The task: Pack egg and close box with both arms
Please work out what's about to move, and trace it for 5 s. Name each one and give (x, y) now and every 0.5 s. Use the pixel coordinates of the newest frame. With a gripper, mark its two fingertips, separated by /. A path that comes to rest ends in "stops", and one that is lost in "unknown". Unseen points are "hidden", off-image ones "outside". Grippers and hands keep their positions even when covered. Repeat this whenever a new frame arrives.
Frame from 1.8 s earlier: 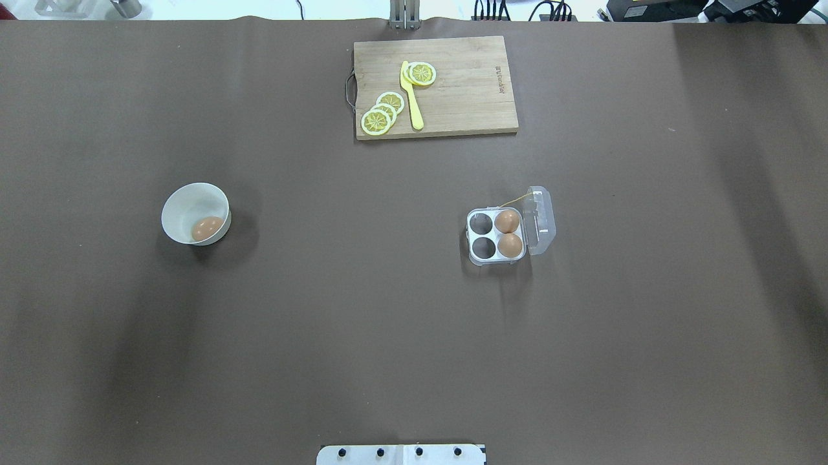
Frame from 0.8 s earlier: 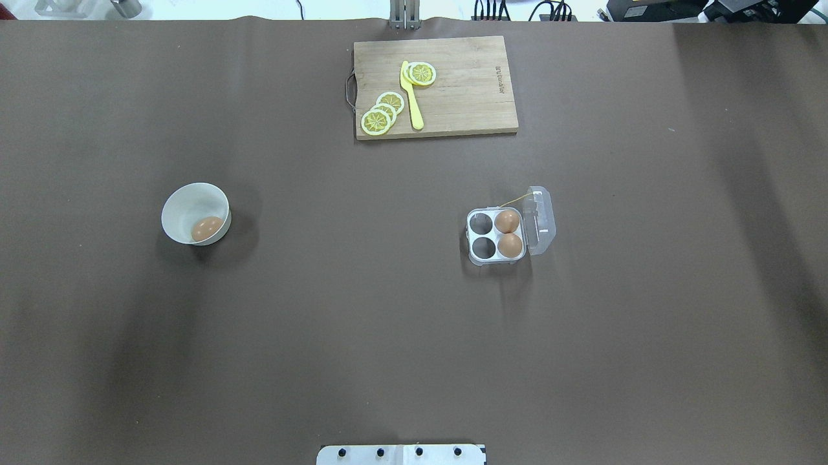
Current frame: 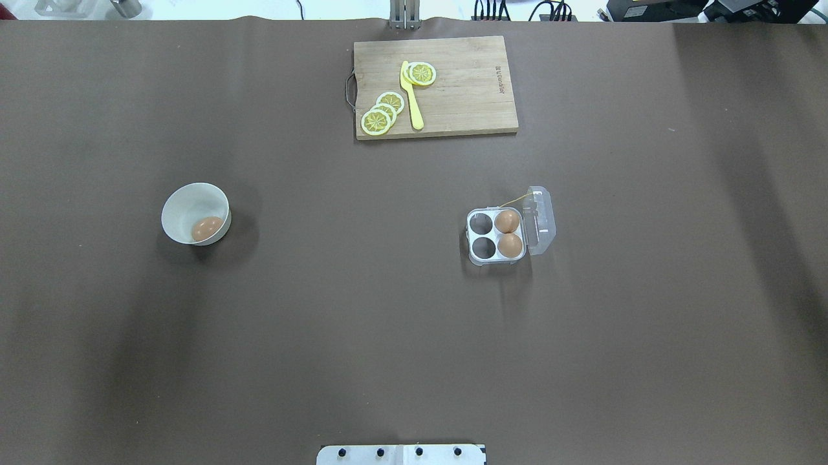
robot's left gripper: outside outside outside outside outside outside outside outside outside outside outside/(43, 93)

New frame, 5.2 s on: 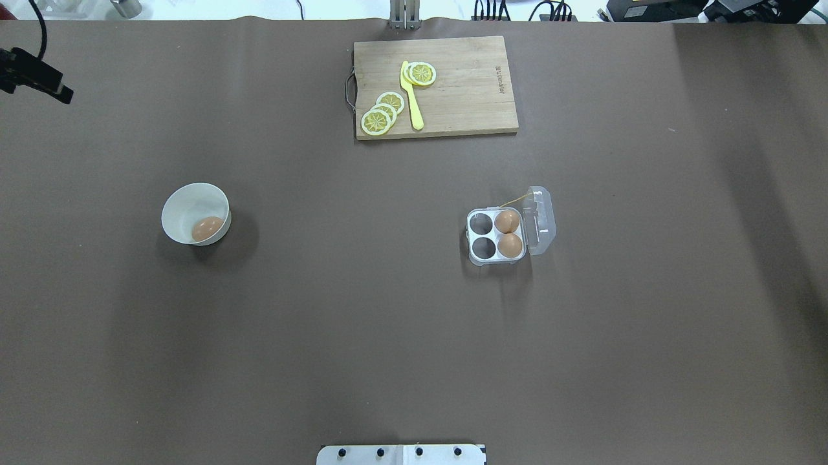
robot's left gripper: (17, 88)/(69, 98) (95, 106)/(144, 112) (124, 120)/(173, 126) (148, 145)/(193, 151) (158, 173)/(200, 180) (165, 192)/(205, 199) (169, 205)/(208, 212) (173, 211)/(210, 219) (177, 213)/(214, 221) (181, 218)/(218, 227) (184, 222)/(220, 231)

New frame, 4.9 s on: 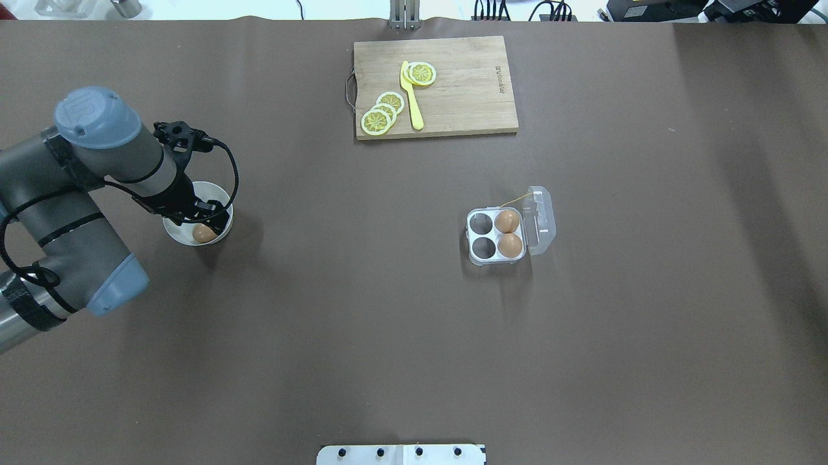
brown egg: (206, 231) (202, 231) (197, 231) (195, 231) (193, 232) (193, 232) (193, 232) (190, 234) (190, 234) (192, 227) (189, 209)
robot's left gripper: (184, 222)/(220, 230) (184, 224)/(219, 232) (185, 225)/(218, 233) (185, 225)/(218, 233) (182, 225)/(215, 234) (181, 225)/(215, 233) (181, 225)/(215, 233) (181, 226)/(213, 234) (182, 227)/(212, 235) (186, 225)/(216, 232) (178, 205)/(210, 212)

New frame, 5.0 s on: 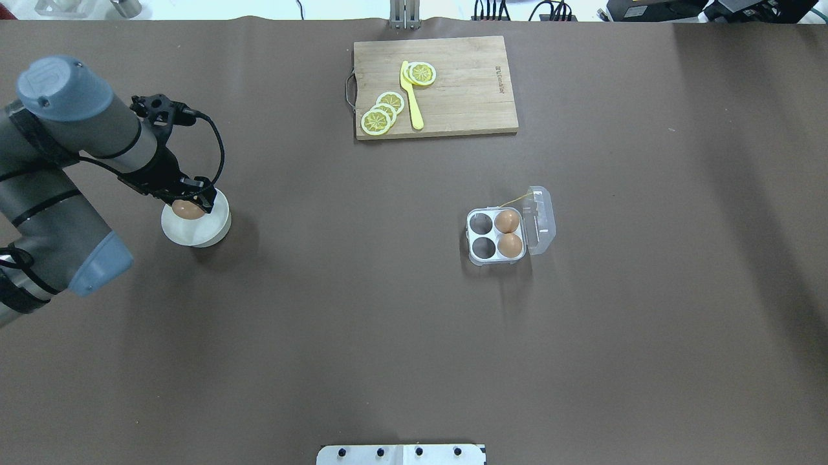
brown egg: (189, 208) (224, 182) (289, 183) (377, 195) (442, 213) (484, 231) (493, 238) (491, 234) (490, 230) (487, 224) (484, 221)
robot's left gripper: (178, 204)/(209, 210) (198, 173)/(231, 172) (272, 183)/(305, 176) (362, 195)/(394, 183) (442, 214)/(473, 202) (471, 237)/(503, 226) (478, 241)/(510, 231) (479, 236)/(510, 226) (477, 233)/(508, 222) (475, 229)/(507, 218) (465, 227)/(510, 211)

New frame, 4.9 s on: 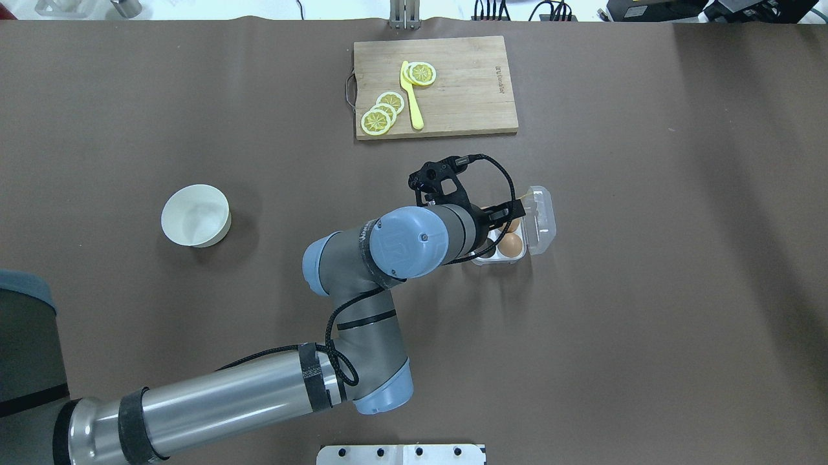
robot's left gripper: (466, 228)/(511, 212) (462, 217)/(506, 200) (429, 187)/(475, 170) (331, 158)/(383, 142) (240, 124)/(294, 106) (178, 98)/(233, 80) (158, 94)/(213, 78) (153, 95)/(208, 79) (149, 98)/(204, 82) (139, 104)/(194, 89) (51, 111)/(109, 109)
robot's right gripper: outside outside outside (782, 153)/outside (695, 190)/(720, 194) (639, 204)/(639, 204) (589, 212)/(589, 212) (545, 214)/(545, 214) (482, 216)/(482, 216) (439, 202)/(444, 204) (500, 134)/(541, 148)

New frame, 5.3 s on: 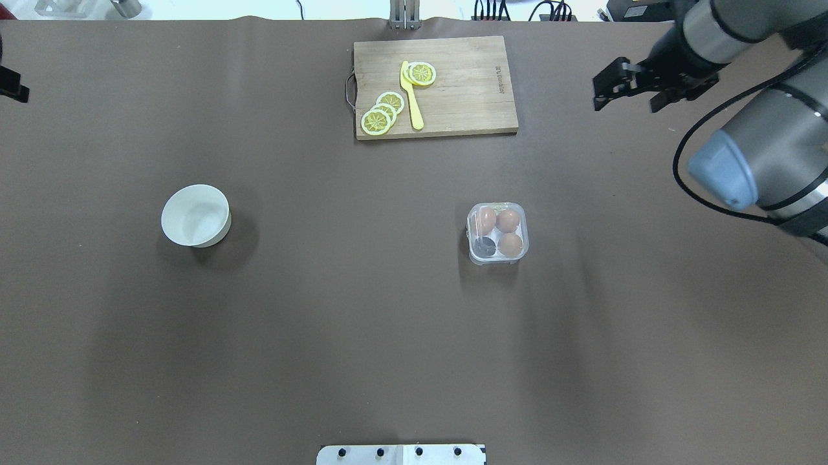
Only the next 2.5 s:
robot's left gripper: outside/(25, 96) outside outside outside stops
robot's right gripper: (596, 107)/(648, 109) (773, 117)/(825, 101) outside outside stops

